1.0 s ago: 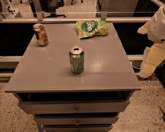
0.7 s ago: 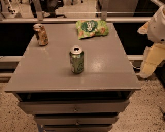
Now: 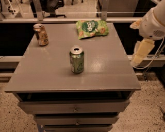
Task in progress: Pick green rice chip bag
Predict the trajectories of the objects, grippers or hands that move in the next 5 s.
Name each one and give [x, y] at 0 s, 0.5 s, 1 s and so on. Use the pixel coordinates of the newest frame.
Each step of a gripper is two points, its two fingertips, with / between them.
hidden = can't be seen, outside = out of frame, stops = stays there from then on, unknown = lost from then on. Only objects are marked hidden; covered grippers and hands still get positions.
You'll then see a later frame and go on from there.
green rice chip bag: [92, 29] [92, 29] [92, 29] [92, 29] [92, 29] [92, 29] [92, 29] [92, 29] [91, 29] [90, 28] [89, 25]
robot gripper with yellow fingers: [134, 64]/[131, 26] [122, 54]/[123, 21] [118, 51]/[120, 20] [111, 48]/[117, 18] [104, 41]/[113, 15] [100, 37]/[113, 16] [96, 36]/[109, 18] [93, 36]/[105, 20] [91, 35]/[102, 21] [93, 31]/[98, 24] [95, 26]/[99, 19]

